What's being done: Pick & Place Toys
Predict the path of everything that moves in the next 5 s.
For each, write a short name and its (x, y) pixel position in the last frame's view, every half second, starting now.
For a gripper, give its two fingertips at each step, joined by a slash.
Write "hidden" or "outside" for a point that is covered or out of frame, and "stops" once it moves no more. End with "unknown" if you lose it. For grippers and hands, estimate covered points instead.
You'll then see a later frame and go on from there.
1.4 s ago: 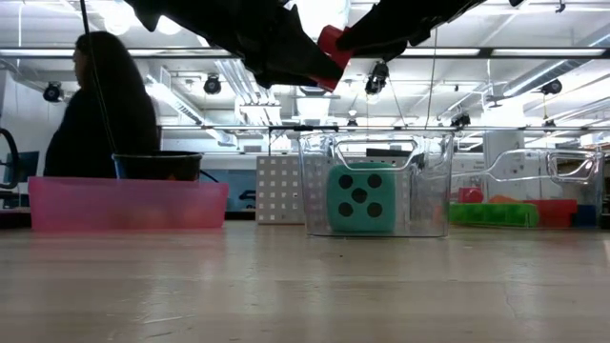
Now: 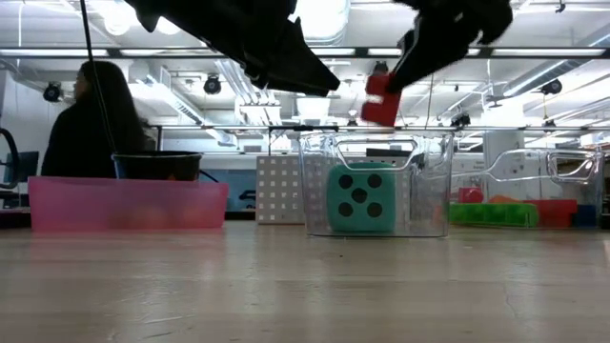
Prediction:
red toy block: (382, 99) (453, 91) (484, 132) (496, 157) (507, 182) (515, 198) stops
robot's left gripper: (329, 91)/(339, 84) (327, 93)/(337, 87) (328, 92)/(337, 86) (327, 93)/(337, 87) (327, 93)/(337, 87) (328, 93)/(337, 87) (290, 39)/(297, 18) (244, 40)/(245, 17) (207, 43)/(203, 19) (175, 58)/(167, 35) (164, 82)/(154, 62)
robot's right gripper: (387, 95)/(382, 98) (449, 82)/(453, 79) (482, 128)/(489, 123) (486, 138)/(492, 134) (483, 141)/(495, 135) (461, 122)/(475, 123) (434, 62)/(432, 73) (433, 45)/(429, 56) (457, 9)/(457, 10) outside outside

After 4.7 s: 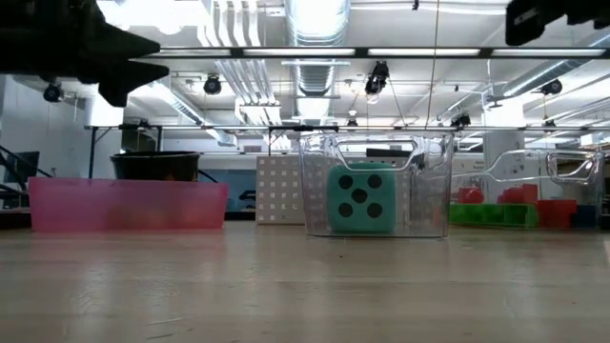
robot's left gripper: (169, 67)/(160, 44) (162, 92)/(152, 73) (162, 96)/(152, 77) (162, 102)/(152, 85) stops
robot's right gripper: outside (520, 14)/(519, 14) (506, 40)/(506, 40) (483, 70)/(483, 71) stops

